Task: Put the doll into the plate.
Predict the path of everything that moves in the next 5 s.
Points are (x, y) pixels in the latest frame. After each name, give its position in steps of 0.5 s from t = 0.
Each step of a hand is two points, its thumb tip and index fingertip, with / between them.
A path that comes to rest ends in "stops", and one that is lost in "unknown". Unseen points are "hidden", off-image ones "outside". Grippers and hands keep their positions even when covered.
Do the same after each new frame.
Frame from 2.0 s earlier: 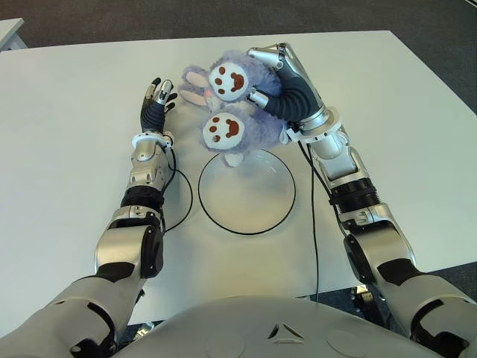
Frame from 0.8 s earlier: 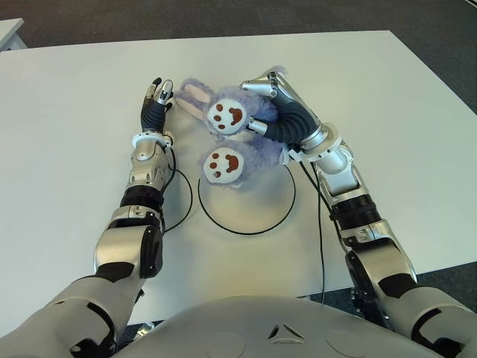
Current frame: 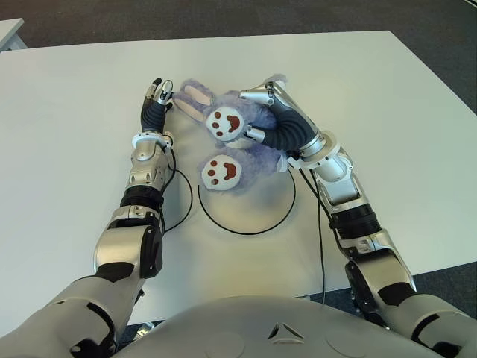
purple plush rabbit doll: (238, 135) (237, 142) (237, 145) (237, 148) (237, 150) stops
right robot hand: (243, 131)/(238, 99) (239, 142)/(233, 113) (237, 150)/(229, 122) (235, 157)/(227, 129) (235, 160)/(226, 133) (234, 163)/(225, 136) (231, 175)/(221, 142) (229, 184)/(211, 134) (227, 192)/(203, 128) (227, 192)/(204, 127) (234, 186)/(211, 114)

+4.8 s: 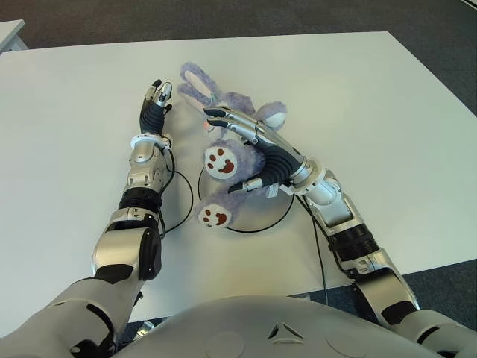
right robot hand: (228, 190)/(207, 121) (242, 179)/(217, 103) (279, 155)/(239, 52) (301, 138)/(267, 28) (317, 124)/(296, 14) (333, 109)/(325, 0) (341, 96)/(342, 0) (346, 88)/(350, 1) (347, 87)/(347, 3) (346, 85)/(344, 5) (331, 79)/(342, 7)

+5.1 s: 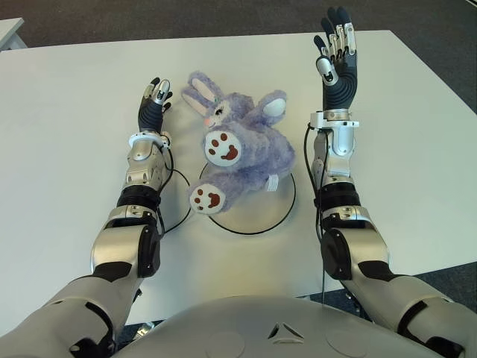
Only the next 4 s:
right robot hand: (328, 78)/(341, 7) (312, 71)/(337, 30) (311, 77)/(338, 50) (311, 80)/(338, 55) (312, 85)/(339, 63) (307, 89)/(331, 71) (302, 93)/(324, 78) (296, 98)/(320, 79) (290, 102)/(315, 81)

